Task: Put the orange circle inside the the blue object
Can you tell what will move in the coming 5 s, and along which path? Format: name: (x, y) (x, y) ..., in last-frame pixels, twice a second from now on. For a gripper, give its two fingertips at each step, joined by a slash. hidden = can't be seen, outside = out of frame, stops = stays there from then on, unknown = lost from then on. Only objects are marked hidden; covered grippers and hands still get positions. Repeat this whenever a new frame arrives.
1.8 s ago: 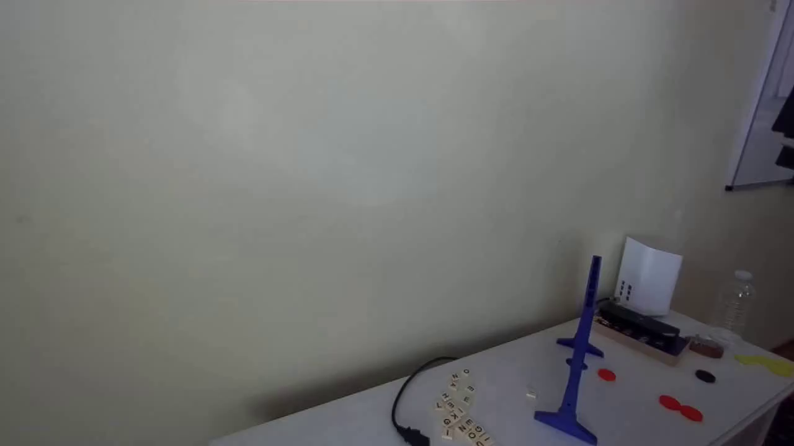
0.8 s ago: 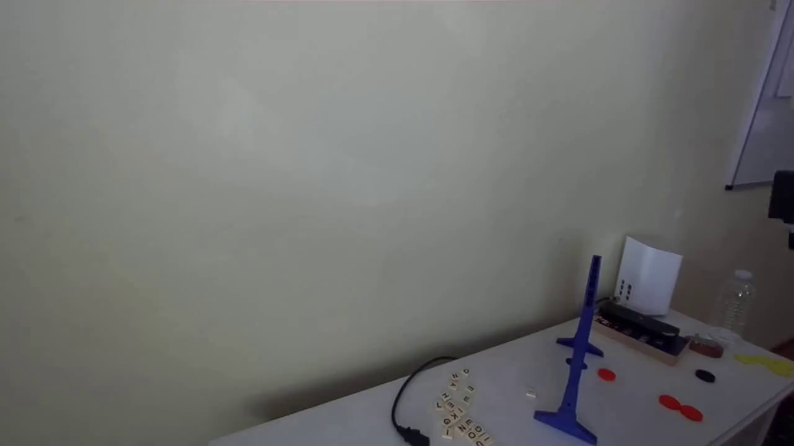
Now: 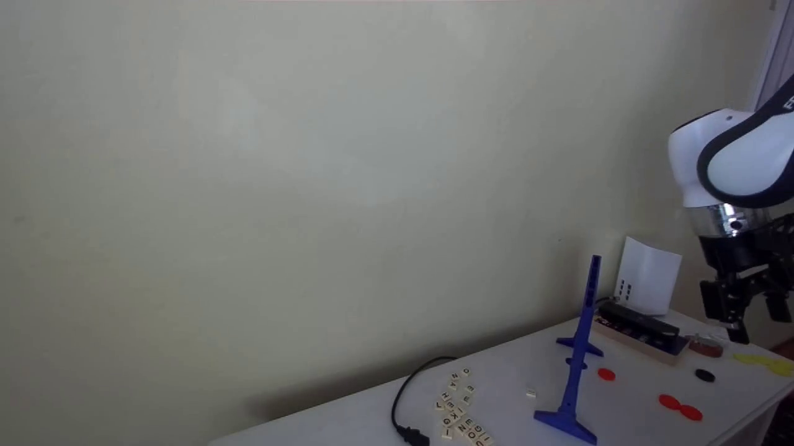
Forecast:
gripper: (781, 320)/(741, 340) (763, 333)/(727, 355) (748, 357)/(720, 380) (726, 395)/(706, 420) (710, 399)/(697, 424) (700, 393)/(690, 419) (697, 396)/(690, 420) (695, 394)/(688, 420) (694, 395)/(687, 421) (695, 397)/(689, 422) (701, 406)/(698, 418)

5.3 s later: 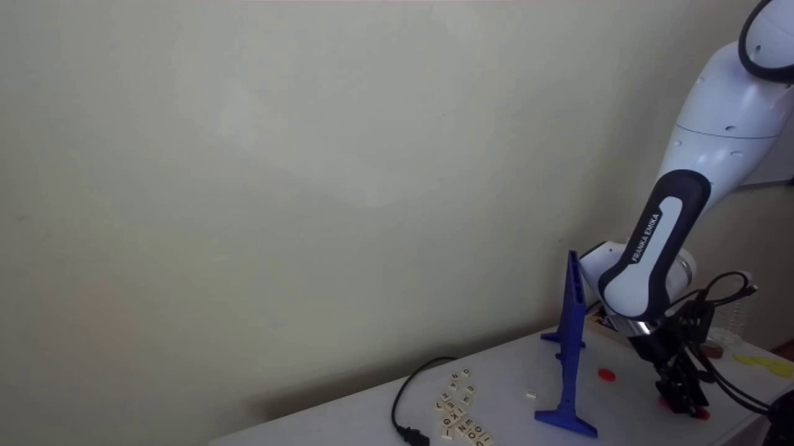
orange disc: (698, 413) (704, 413) (709, 414) (713, 415) (713, 415) (713, 415) (713, 415) (714, 415) (715, 415) (716, 411) (715, 405)
gripper: (704, 407)/(701, 420) (711, 408)/(708, 421) (709, 400)/(704, 411) (707, 391)/(700, 408) (710, 385)/(700, 410) (710, 390)/(700, 415) (712, 396)/(703, 419) (718, 399)/(710, 420) (725, 404)/(719, 421) (728, 405)/(725, 415) (727, 403)/(724, 413)

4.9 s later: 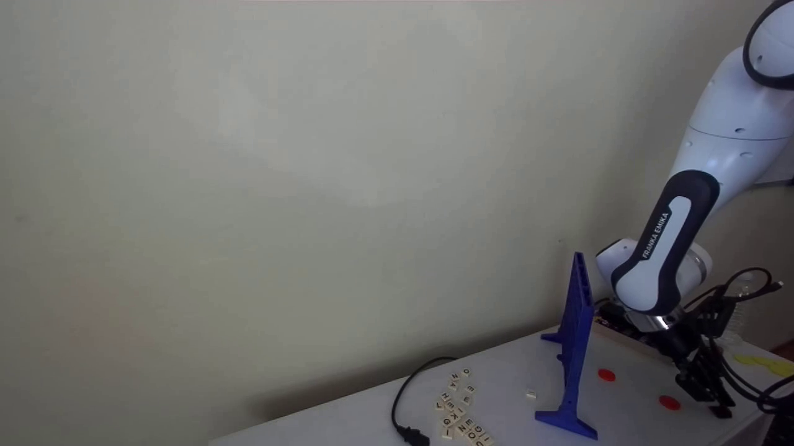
orange disc: (717, 408) (707, 395) (692, 378) (688, 347) (677, 312) (666, 277) (646, 261) (622, 251) (614, 248) (613, 248) (608, 251)
gripper: (728, 405)/(725, 415) (717, 395)/(713, 404) (700, 377)/(696, 386) (694, 342)/(689, 350) (681, 303)/(676, 311) (671, 274)/(669, 282) (648, 261)/(649, 269) (623, 249)/(624, 256) (616, 248)/(617, 255) (615, 248)/(616, 254) (610, 251)/(612, 257)

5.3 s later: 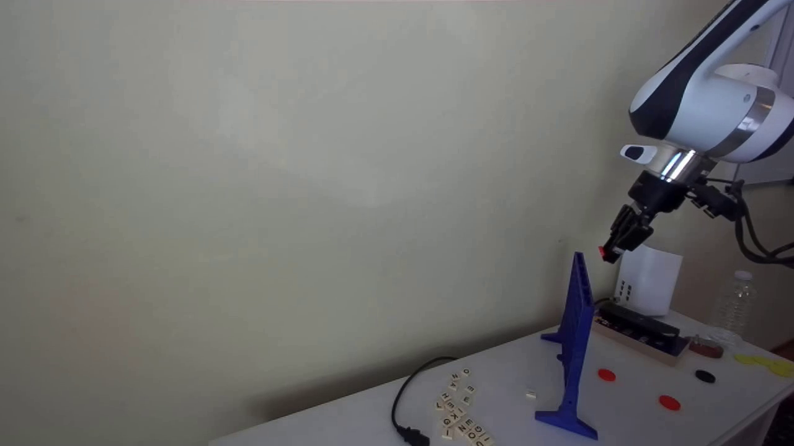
orange disc: (605, 253) (597, 254) (589, 255) (584, 254) stops
gripper: (606, 254)/(608, 260) (597, 254)/(598, 261) (589, 258)/(590, 264) (584, 257)/(586, 262) stops

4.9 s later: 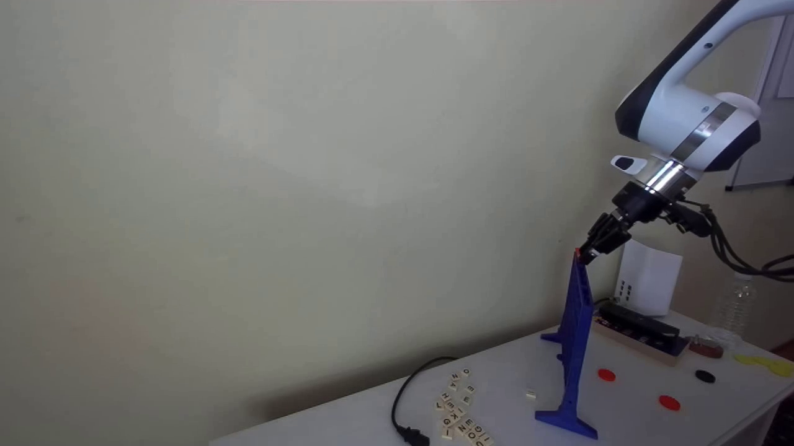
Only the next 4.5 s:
gripper: (581, 257)/(583, 262) (582, 257)/(584, 262) (582, 257)/(584, 262) (583, 255)/(588, 266) (584, 253)/(591, 267) (591, 258)/(597, 270) (611, 253)/(612, 262) (657, 260)/(654, 270) (697, 266)/(698, 280) (707, 269)/(708, 283)

